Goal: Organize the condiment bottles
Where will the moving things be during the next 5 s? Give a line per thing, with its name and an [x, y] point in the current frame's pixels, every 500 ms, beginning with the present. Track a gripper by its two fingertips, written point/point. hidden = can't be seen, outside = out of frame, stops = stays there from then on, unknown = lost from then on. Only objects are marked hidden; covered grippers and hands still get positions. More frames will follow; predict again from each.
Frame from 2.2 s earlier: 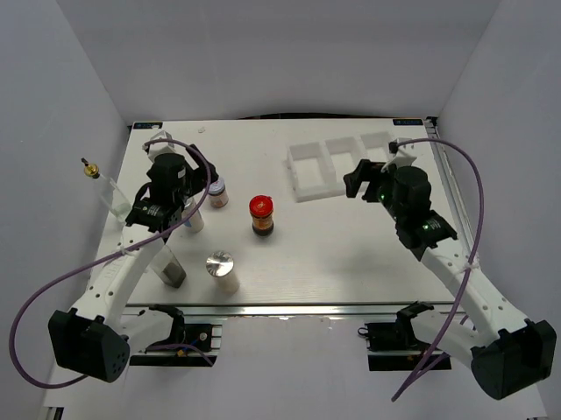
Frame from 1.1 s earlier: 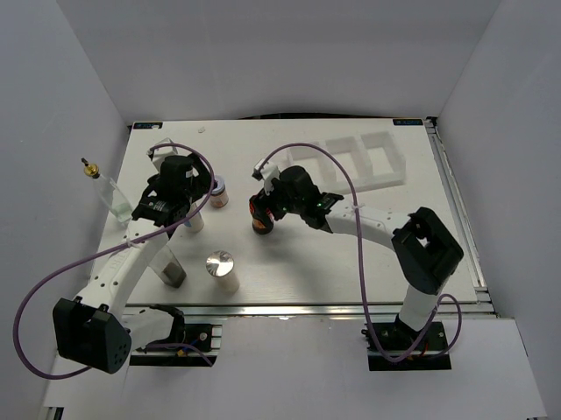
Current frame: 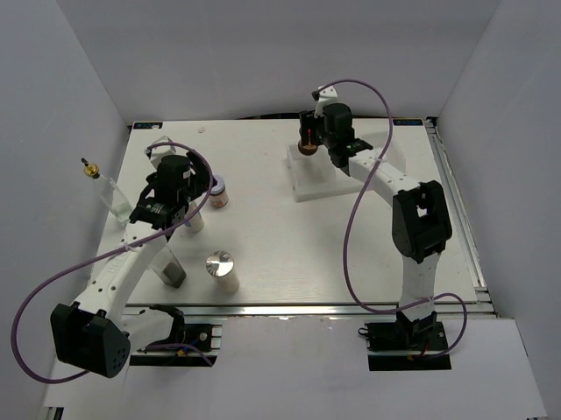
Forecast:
shaker with shiny silver lid: [223, 271] [223, 271] [223, 271] [223, 271] [223, 271] [222, 270] [233, 254] [286, 186] [334, 148] [341, 142] [338, 145]
robot's left gripper: [182, 188]/[209, 174] [182, 189]/[208, 174] [182, 189]/[208, 175] [184, 192]/[210, 178] [181, 189]/[207, 175] [180, 188]/[206, 173] [178, 189]/[205, 174] [177, 189]/[204, 174] [177, 192]/[204, 177] [176, 196]/[202, 181] [174, 198]/[199, 182]
robot's right gripper: [301, 130]/[321, 124] [299, 142]/[319, 138] [296, 134]/[316, 130] [291, 124]/[315, 117] [249, 247]/[254, 218] [233, 286]/[233, 258] [211, 277]/[216, 255] [275, 186]/[294, 174] [326, 138]/[347, 135] [333, 132]/[353, 131] [328, 133]/[351, 132]

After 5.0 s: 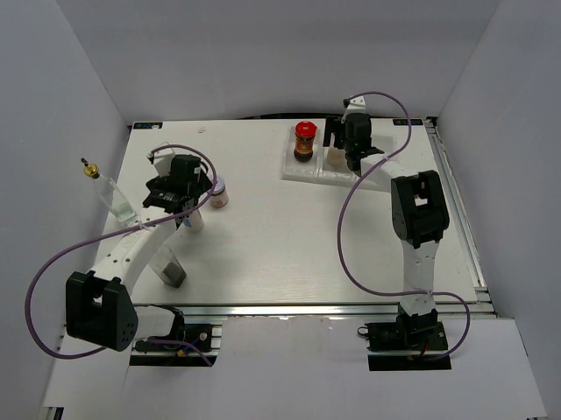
shaker with blue label: [190, 213] [190, 213] [190, 213] [195, 212] [206, 208] [267, 157] hidden [342, 146] [338, 150] stops
robot's left gripper: [174, 198]/[199, 182] [172, 197]/[197, 180] [168, 206]/[193, 189] [175, 207]/[197, 193] [187, 199]/[206, 189] [287, 131]/[309, 133] [329, 136]/[348, 142] [333, 138]/[352, 144] [328, 142]/[346, 148] [326, 137]/[352, 144] [306, 138]/[335, 145]
robot's right gripper: [328, 133]/[351, 132] [330, 112]/[356, 109] [335, 113]/[363, 108] [339, 134]/[366, 128] [350, 162]/[376, 160] [393, 175]/[419, 188] [405, 182]/[430, 197] [405, 186]/[432, 200] [401, 189]/[429, 201] [397, 193]/[424, 204] [376, 196]/[403, 199]

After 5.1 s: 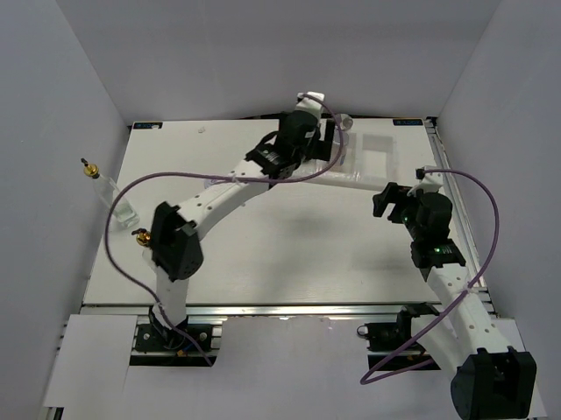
small white-lidded jar: [217, 192] hidden [217, 192] hidden hidden hidden hidden [298, 155] stops
robot's left gripper: [296, 137]/[326, 144] [211, 183]/[239, 178] [201, 191]/[228, 183] [207, 192]/[226, 186] [264, 158]/[284, 157] [290, 151]/[309, 154] [291, 151]/[310, 153] [286, 148]/[311, 153] [268, 140]/[297, 142] [226, 221]/[254, 216] [202, 206]/[232, 195]
robot's right gripper: [375, 196]/[402, 198] [373, 196]/[400, 198] [374, 196]/[401, 199] [379, 194]/[406, 198] [381, 190]/[409, 196] [386, 188]/[413, 195] [382, 190]/[409, 196] [379, 191]/[406, 197] [371, 192]/[397, 196] [363, 193]/[387, 195] [340, 202]/[363, 194]

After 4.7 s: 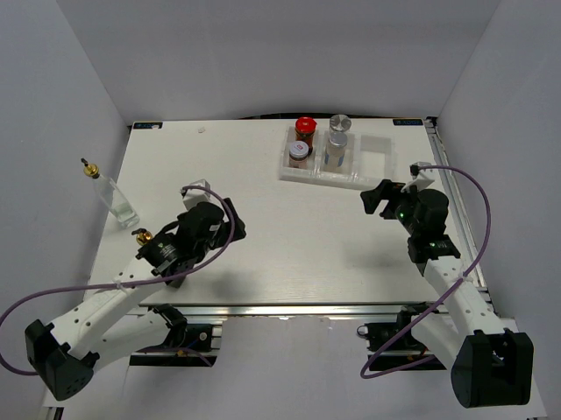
gold-spout glass bottle with dark contents: [162, 262] [162, 262] [162, 262] [162, 262] [162, 262] [190, 246] [270, 197] [363, 164] [379, 149] [377, 137] [373, 132]
robot's left gripper: [214, 232]/[243, 223] [193, 180]/[225, 166] [136, 164]/[164, 142] [101, 175]/[125, 147] [78, 195]/[98, 164] [76, 197]/[96, 166] [125, 173]/[151, 151] [154, 181]/[179, 164] [150, 179]/[175, 161] stops
robot's right gripper: [362, 192]/[386, 194] [303, 231]/[317, 208] [203, 262]/[205, 229] [149, 253]/[152, 221] [135, 258]/[136, 231] [141, 254]/[141, 241] [246, 188]/[251, 177] [360, 119]/[373, 115] [383, 112]/[396, 110] [377, 103]/[388, 100] [367, 103]/[378, 99]

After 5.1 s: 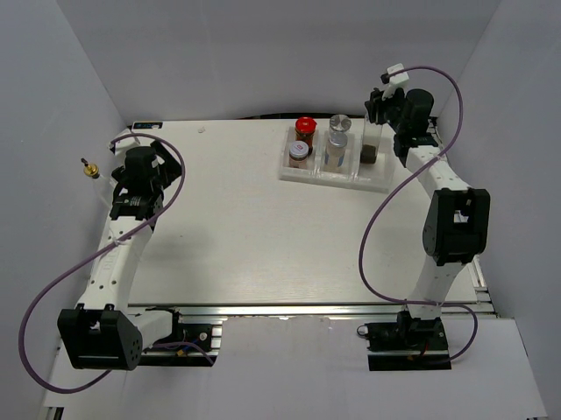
gold-spout glass bottle with dark contents: [372, 131] [379, 130] [384, 131] stops
gold-spout glass bottle with clear contents: [113, 198] [113, 198] [113, 198] [113, 198] [113, 198] [113, 198] [113, 195] [138, 179] [215, 160] [273, 191] [279, 189]
robot's left gripper: [147, 181]/[173, 163] [147, 182]/[172, 164] [139, 181]/[164, 161] [128, 182]/[153, 162] [108, 193]/[129, 172] [86, 185]/[107, 162] [88, 174]/[102, 161] [104, 163]/[115, 155] [200, 126]/[213, 123] [269, 154]/[281, 157] [273, 157]/[285, 161]
robot's right gripper: [367, 101]/[378, 97] [373, 99]/[385, 95] [378, 89]/[406, 81] [395, 80]/[427, 74] [419, 61]/[462, 48] [401, 82]/[438, 68] [392, 99]/[427, 82] [368, 123]/[397, 101] [296, 170]/[310, 141] [270, 191]/[280, 163] [264, 190]/[273, 168]

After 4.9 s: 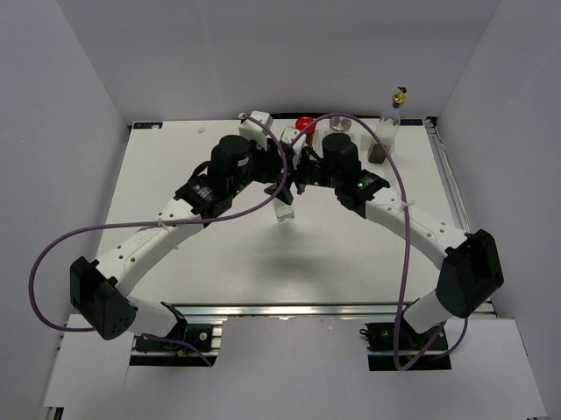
gold-spout glass bottle with clear contents: [280, 188] [279, 190] [281, 191] [291, 192] [342, 164] [374, 143] [379, 138] [379, 142] [381, 146] stops
robot's left gripper: [273, 158]/[286, 161] [273, 160]/[286, 164] [275, 162]/[288, 166] [268, 156]/[297, 164] [249, 158]/[280, 160] [184, 175]/[211, 161] [169, 179]/[194, 163] [168, 182]/[193, 166] [168, 182]/[192, 166] [159, 178]/[184, 161] [156, 191]/[181, 174]
robot's right gripper: [263, 189]/[274, 164] [263, 192]/[273, 170] [265, 195]/[273, 174] [274, 197]/[285, 179] [328, 150]/[349, 139] [368, 130]/[392, 127] [371, 124]/[394, 125] [373, 128]/[396, 131] [377, 124]/[404, 129] [397, 124]/[429, 132] [397, 197]/[424, 211]

